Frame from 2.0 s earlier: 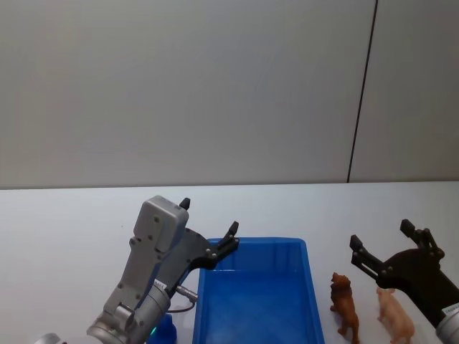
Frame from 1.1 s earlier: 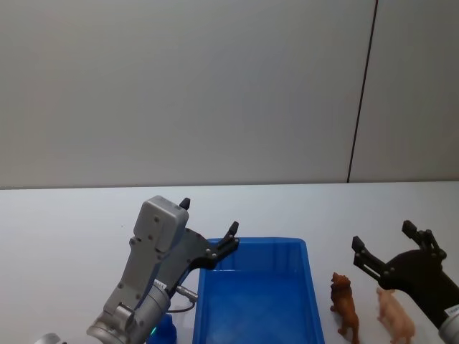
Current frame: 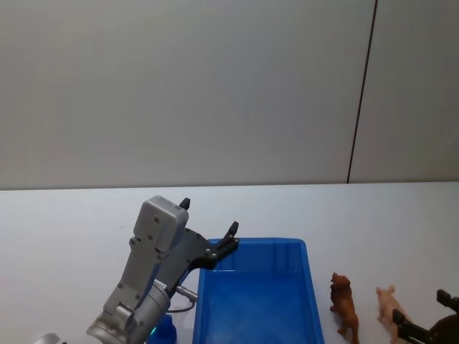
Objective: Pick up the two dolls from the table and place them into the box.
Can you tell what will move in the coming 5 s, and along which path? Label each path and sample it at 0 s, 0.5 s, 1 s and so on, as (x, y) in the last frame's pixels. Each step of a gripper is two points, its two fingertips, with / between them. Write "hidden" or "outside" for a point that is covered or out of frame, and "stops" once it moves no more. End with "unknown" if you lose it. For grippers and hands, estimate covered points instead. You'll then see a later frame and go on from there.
pink toy pig: (395, 316) (395, 316) (395, 315) (393, 306) (379, 285) (323, 297) (267, 310) (233, 317) stops
robot's right gripper: (394, 314)/(437, 294) (389, 333)/(429, 316) (385, 336)/(412, 325) (389, 325)/(403, 320) (379, 290)/(394, 283) (332, 263)/(346, 254) (280, 277)/(300, 262) (281, 282)/(315, 258) (327, 287)/(365, 264) (350, 312)/(389, 291) (342, 329)/(377, 311)

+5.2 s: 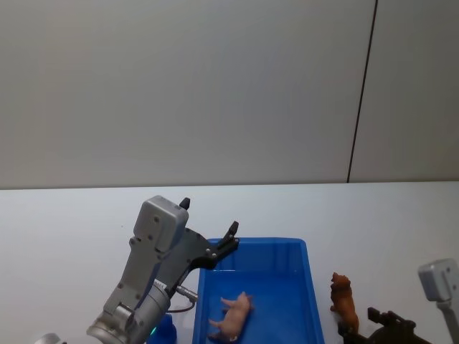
brown toy lion: (344, 306) (341, 301) (323, 289) (304, 276) (286, 268) (272, 272) (257, 277) (249, 279) stops
robot's left gripper: (186, 202)/(232, 224) (186, 202)/(232, 224) (186, 202)/(232, 224) (186, 202)/(232, 224) (186, 202)/(232, 224) (186, 202)/(232, 224) (186, 202)/(232, 224) (166, 208)/(212, 230) (132, 237)/(178, 258) (134, 269)/(177, 290) (135, 292)/(176, 313)
robot's right gripper: (340, 327)/(368, 313) (341, 315)/(352, 309) (339, 290)/(350, 285) (318, 245)/(329, 239) (284, 254)/(301, 243) (278, 269)/(311, 246) (312, 275)/(349, 250) (326, 277)/(363, 252) (330, 278)/(367, 252) stops

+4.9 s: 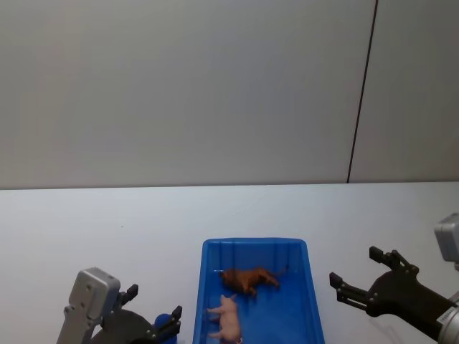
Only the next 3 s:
blue toy figure: (161, 332) (161, 332) (161, 331) (153, 319) (161, 283) (216, 285) (280, 312)
robot's left gripper: (135, 288)/(176, 309) (142, 301)/(181, 322) (156, 312)/(180, 325) (156, 307)/(168, 314) (156, 267)/(164, 272) (210, 234)/(217, 239) (245, 213)/(271, 233)

